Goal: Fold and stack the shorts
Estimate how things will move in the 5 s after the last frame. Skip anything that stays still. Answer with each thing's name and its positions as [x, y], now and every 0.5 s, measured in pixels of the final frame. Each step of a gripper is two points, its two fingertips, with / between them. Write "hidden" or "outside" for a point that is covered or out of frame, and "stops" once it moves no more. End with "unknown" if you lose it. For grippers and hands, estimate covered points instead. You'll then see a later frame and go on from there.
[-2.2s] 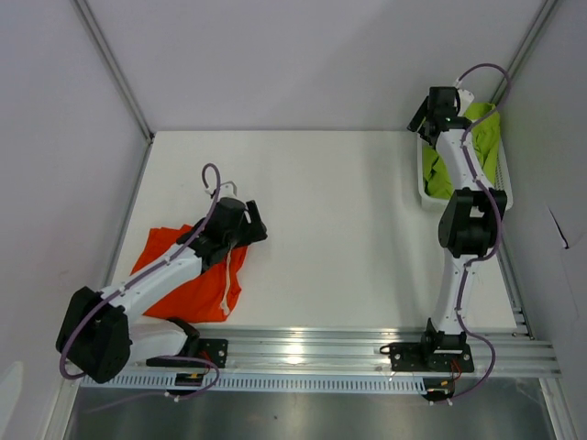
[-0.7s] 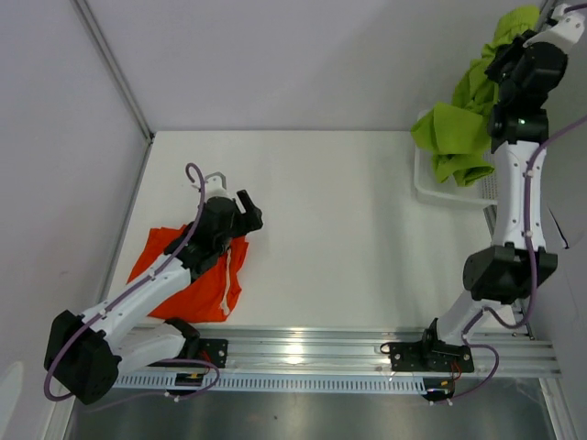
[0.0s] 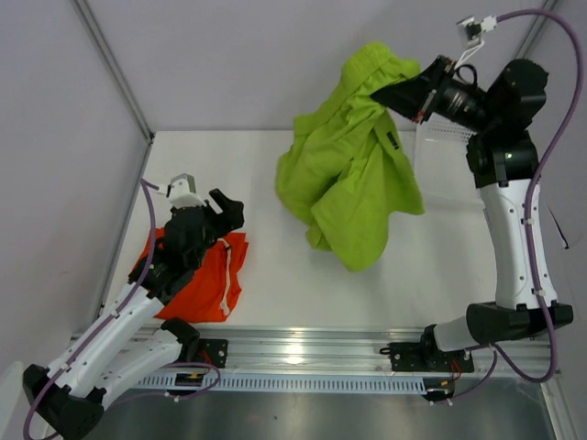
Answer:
lime green shorts: [352, 160] [318, 252] [319, 250] [319, 250] [319, 250] [314, 237] [302, 211] [297, 216] [289, 223] [292, 225] [293, 225]
robot's left gripper: [215, 212]/[240, 203] [212, 214]/[238, 204] [244, 203]/[269, 195] [260, 184]/[280, 176] [280, 197]/[287, 193] [283, 166]/[283, 166] [273, 144]/[273, 144] [272, 156]/[272, 156] stops
robot's right gripper: [374, 92]/[374, 92] [337, 196]/[355, 202] [360, 217]/[385, 222] [379, 219]/[402, 229] [380, 220]/[402, 231] [381, 226]/[400, 236] [373, 225]/[389, 234] [357, 221]/[357, 221] [303, 268]/[314, 258] [355, 231]/[366, 234] [363, 225]/[375, 229]

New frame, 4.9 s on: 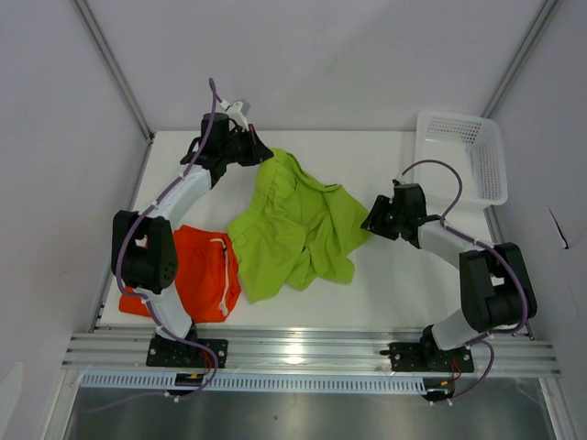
lime green shorts: [293, 225] [293, 225] [293, 225] [307, 211] [307, 166] [287, 154] [298, 151] [324, 135] [320, 138] [294, 194] [295, 190]
robot's left gripper: [272, 154]/[272, 154] [272, 153]/[272, 153] [272, 150]/[272, 150] [272, 135]/[272, 135] [252, 91]/[252, 91] [204, 79]/[204, 79] [147, 54]/[147, 54] [259, 89]/[259, 89] [156, 74]/[156, 74] [183, 70]/[183, 70] [157, 86]/[157, 86]
robot's right gripper: [363, 226]/[374, 230] [369, 222]/[381, 226] [366, 225]/[366, 225] [397, 197]/[397, 197] [428, 171]/[428, 171] [433, 154]/[433, 154] [496, 162]/[496, 162] [423, 156]/[423, 156] [460, 145]/[460, 145] [484, 168]/[484, 168] [483, 165]/[483, 165]

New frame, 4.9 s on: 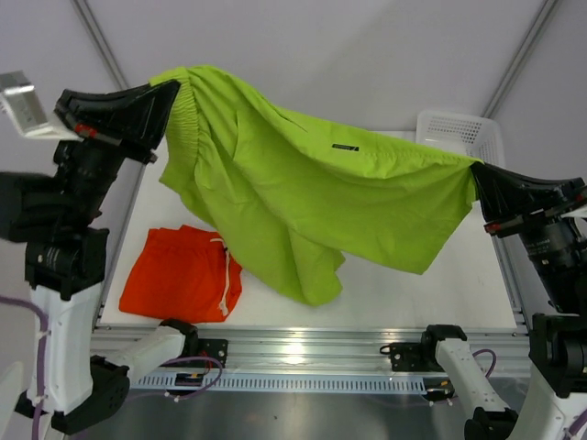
lime green shorts: [298, 183] [266, 252] [297, 265] [305, 252] [305, 216] [309, 206] stops
robot's left gripper: [171, 77]/[171, 77] [40, 180]/[40, 180] [226, 73]/[226, 73] [269, 147]/[269, 147] [276, 112]/[276, 113] [255, 113]/[281, 111] [220, 117]/[249, 107] [214, 172]/[237, 158] [220, 183]/[240, 169] [222, 181]/[241, 166] [227, 190]/[243, 176]
robot's right gripper: [479, 159]/[479, 159] [532, 244]/[532, 244] [438, 156]/[438, 156] [413, 223]/[413, 223] [409, 181]/[409, 181] [395, 153]/[416, 167] [327, 205]/[344, 205] [293, 290]/[306, 277] [294, 317]/[307, 302] [299, 306]/[299, 306] [310, 301]/[310, 301]

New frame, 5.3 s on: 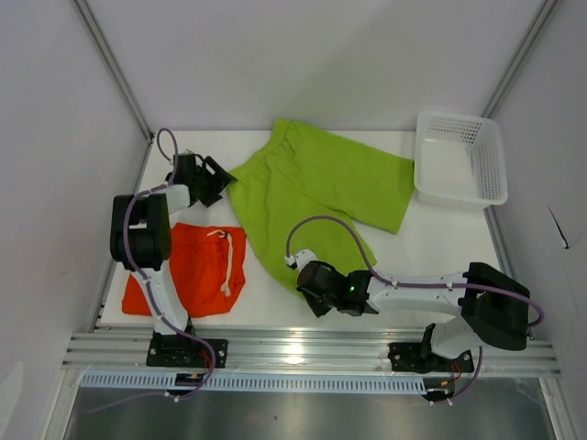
lime green shorts: [315, 203] [315, 203] [314, 206] [303, 215] [289, 222] [287, 202] [284, 193] [282, 181] [283, 171] stops
robot's left gripper: [222, 196]/[236, 180] [229, 189]/[237, 174] [231, 184]/[232, 181] [210, 187]/[210, 187] [185, 194]/[185, 194] [181, 152]/[181, 152] [188, 159]/[188, 159] [184, 148]/[184, 148] [197, 137]/[198, 122] [190, 131]/[195, 106] [180, 140]/[189, 114]
robot's right gripper: [311, 303]/[311, 303] [310, 304]/[310, 304] [307, 307]/[307, 307] [289, 328]/[289, 328] [302, 303]/[302, 303] [355, 214]/[355, 214] [349, 172]/[349, 172] [354, 143]/[354, 143] [356, 137]/[357, 137] [355, 148]/[373, 153] [322, 175]/[324, 176]

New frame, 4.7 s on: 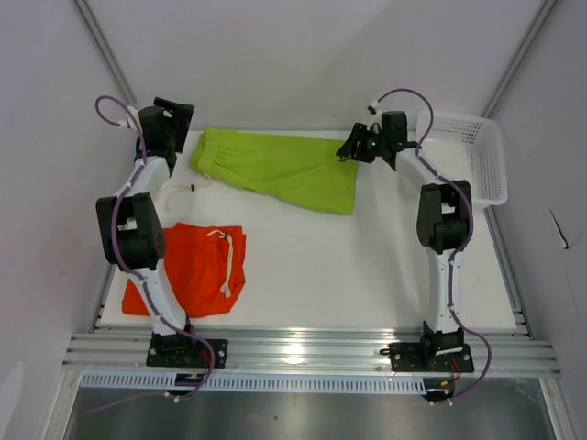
lime green shorts: [283, 168] [283, 168] [306, 193] [321, 207] [329, 213] [338, 219] [347, 224] stops
robot's left gripper: [184, 134]/[191, 108] [180, 144]/[189, 118] [194, 159]/[207, 135] [208, 167]/[226, 148] [224, 178]/[240, 161] [241, 190]/[254, 175] [253, 210]/[268, 197] [252, 209]/[268, 196] [256, 207]/[271, 195] [260, 221]/[274, 209] [259, 221]/[275, 207]
robot's right gripper: [338, 155]/[348, 157] [324, 193]/[325, 193] [349, 236]/[349, 236] [356, 208]/[367, 209] [282, 207]/[289, 207] [284, 213]/[290, 213] [307, 233]/[317, 231] [289, 217]/[302, 215] [284, 226]/[296, 224] [277, 228]/[288, 226] [277, 231]/[289, 230]

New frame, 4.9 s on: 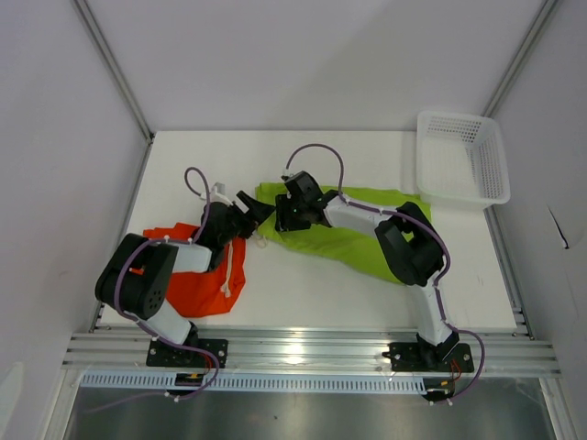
robot's left gripper: [259, 221]/[274, 207] [247, 217]/[263, 201] [245, 216]/[260, 200] [245, 212]/[260, 195] [242, 212]/[258, 196] [249, 207]/[263, 191] [251, 199]/[265, 186] [256, 197]/[271, 186] [263, 201]/[272, 196] [275, 206]/[277, 205] [276, 209]/[278, 208]
robot's right gripper: [276, 231]/[288, 229] [282, 226]/[295, 225] [268, 213]/[273, 215] [262, 226]/[268, 228] [266, 225]/[285, 222] [268, 234]/[289, 220] [280, 216]/[294, 214] [286, 208]/[295, 210] [291, 210]/[298, 212] [294, 213]/[300, 214] [295, 219]/[310, 220]

